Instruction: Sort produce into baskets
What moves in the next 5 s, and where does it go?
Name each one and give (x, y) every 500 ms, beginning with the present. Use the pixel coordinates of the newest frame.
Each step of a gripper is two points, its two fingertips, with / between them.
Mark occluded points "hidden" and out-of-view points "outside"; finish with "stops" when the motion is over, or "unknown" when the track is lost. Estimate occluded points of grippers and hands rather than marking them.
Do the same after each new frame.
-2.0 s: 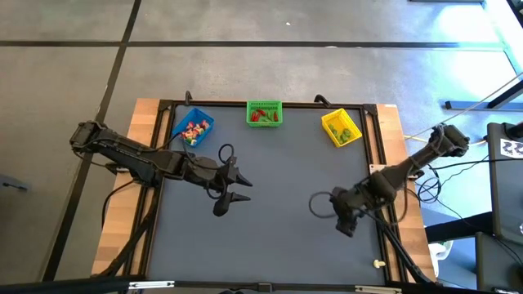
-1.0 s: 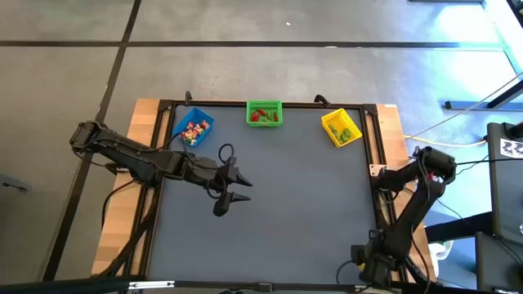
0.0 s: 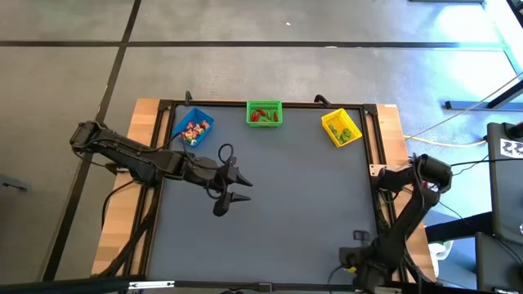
pale yellow toy vegetable: hidden hidden (281, 211) (273, 207) (269, 208) (264, 204) (257, 195) (238, 171) hidden hidden hidden
robot's left gripper: (252, 186)/(250, 199) (253, 183)/(252, 198) (256, 188)/(253, 206) (263, 196)/(260, 214) (268, 203)/(266, 215) (268, 206)/(266, 211) (266, 204)/(265, 208) (242, 174)/(243, 179) (202, 129)/(205, 132) (191, 127)/(195, 129) (196, 129)/(203, 135)
robot's right gripper: (358, 264)/(358, 263) (305, 230)/(305, 230) (280, 213)/(280, 212) (270, 207)/(271, 207) (265, 209)/(265, 208) (263, 209)/(264, 209) (264, 211)/(266, 204) (276, 213)/(278, 205) stops

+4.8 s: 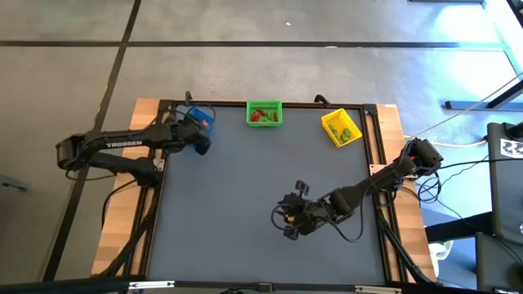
robot's left gripper: (190, 126)/(198, 132) (216, 142)/(217, 145) (227, 175)/(227, 175) (226, 179)/(226, 179) (226, 184)/(226, 185) (213, 185)/(213, 186) (202, 177)/(202, 178) (205, 174)/(205, 174) stops
robot's right gripper: (276, 212)/(278, 204) (277, 210)/(278, 205) (286, 210)/(286, 209) (302, 193)/(302, 193) (316, 184)/(316, 183) (326, 178)/(326, 178) (331, 180)/(331, 179) stops

